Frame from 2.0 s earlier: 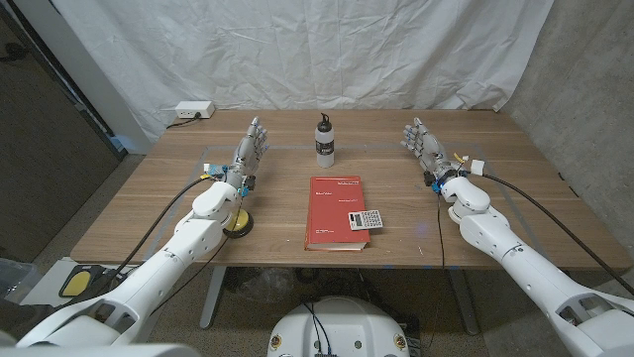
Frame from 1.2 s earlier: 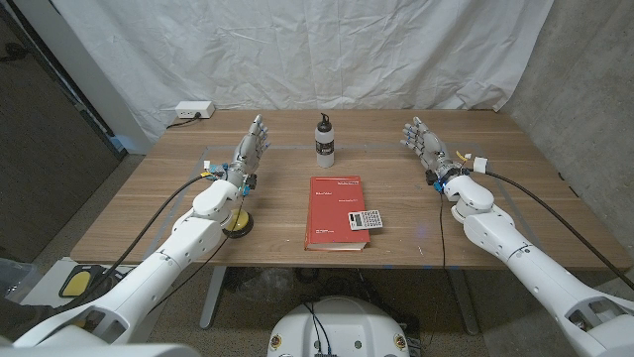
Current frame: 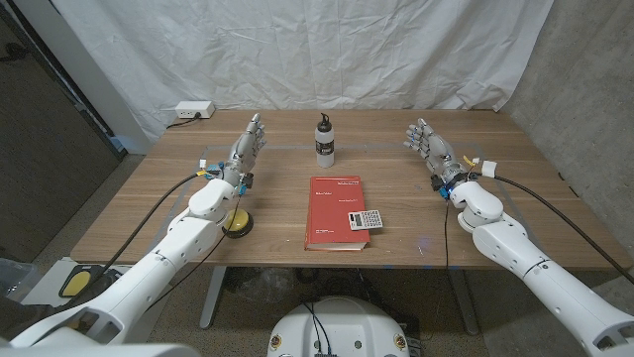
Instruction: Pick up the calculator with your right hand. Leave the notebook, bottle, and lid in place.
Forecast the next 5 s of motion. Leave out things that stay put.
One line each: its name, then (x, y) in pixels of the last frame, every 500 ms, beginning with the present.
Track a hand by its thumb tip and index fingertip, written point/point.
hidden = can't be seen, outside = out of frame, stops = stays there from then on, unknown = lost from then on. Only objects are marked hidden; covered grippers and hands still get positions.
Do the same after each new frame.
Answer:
right robot hand: (420, 120)/(410, 126) (423, 122)/(413, 129) (425, 127)/(415, 133) (429, 133)/(419, 139) (435, 138)/(424, 144) (437, 141)/(426, 147) (438, 144)/(427, 149) (437, 147)/(426, 152) (436, 153)/(426, 158) (435, 163)/(426, 166) (433, 171)/(425, 173)

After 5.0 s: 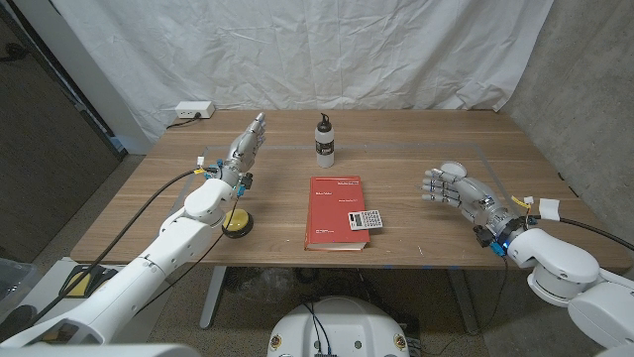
right robot hand: (433, 171)/(425, 173) (431, 178)/(423, 179) (429, 183)/(422, 185) (427, 189)/(421, 191) (426, 196)/(421, 197) (423, 203)/(418, 204) (416, 208)/(412, 209) (409, 211)/(405, 212) (405, 212)/(401, 213) (401, 213)/(396, 214) (397, 213)/(392, 214)

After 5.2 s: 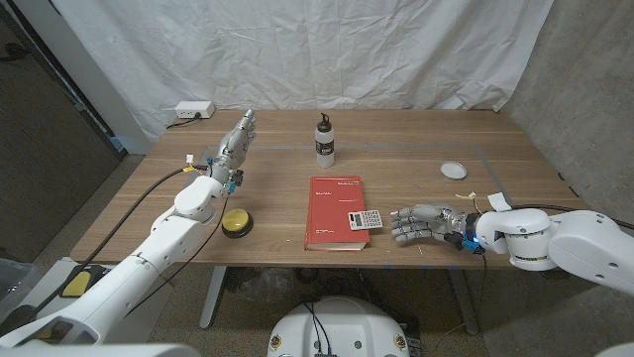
right robot hand: (395, 212)/(390, 214) (391, 210)/(386, 212) (388, 212)/(383, 214) (384, 215)/(381, 216) (380, 217)/(377, 218) (377, 217)/(375, 219) (375, 218)/(373, 220) (373, 218)/(371, 220) (370, 217)/(370, 220) stops

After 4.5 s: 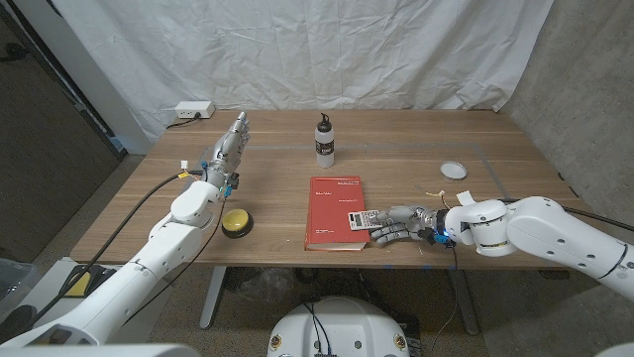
small white calculator: (366, 220) (364, 220) (362, 220) (362, 220) (364, 219) (366, 219) (368, 216) (367, 211) (366, 204) (365, 194) (363, 184)
right robot hand: (369, 218)/(369, 221) (368, 219)/(368, 221) (367, 219)/(367, 222) (367, 219)/(367, 222) (370, 218)/(370, 221) (372, 217)/(372, 220) (373, 214)/(373, 217) (373, 209)/(373, 212) (372, 202)/(372, 205) (371, 192)/(371, 195) (369, 182)/(370, 185)

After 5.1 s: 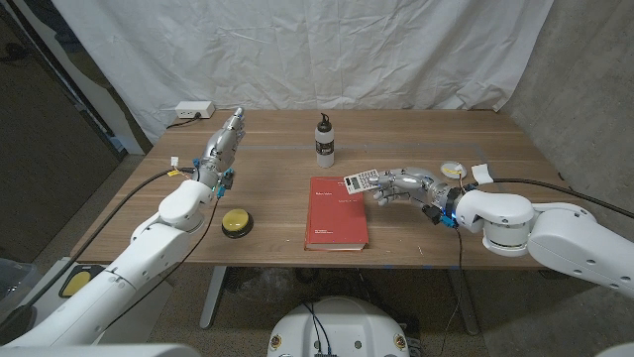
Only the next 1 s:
small white calculator: (363, 181) (363, 174) (363, 167)
right robot hand: (369, 180)/(369, 182) (369, 174)/(370, 175) (370, 167)/(371, 168)

